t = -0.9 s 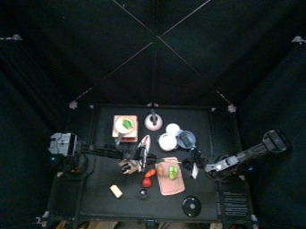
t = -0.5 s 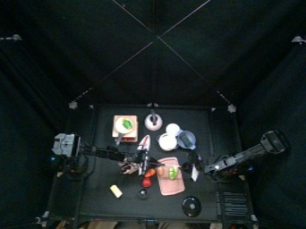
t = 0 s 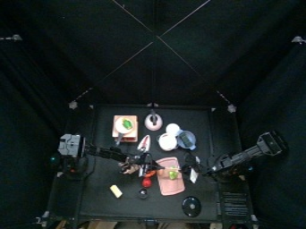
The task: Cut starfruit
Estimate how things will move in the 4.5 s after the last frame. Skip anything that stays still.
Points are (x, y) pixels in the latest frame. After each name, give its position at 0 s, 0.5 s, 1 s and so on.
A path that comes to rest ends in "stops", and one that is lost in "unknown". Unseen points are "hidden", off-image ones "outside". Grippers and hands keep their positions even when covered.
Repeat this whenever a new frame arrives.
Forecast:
green starfruit half: (173, 170) (173, 170) (173, 170) (173, 170) (173, 170) (173, 170) (173, 167) (173, 164) stops

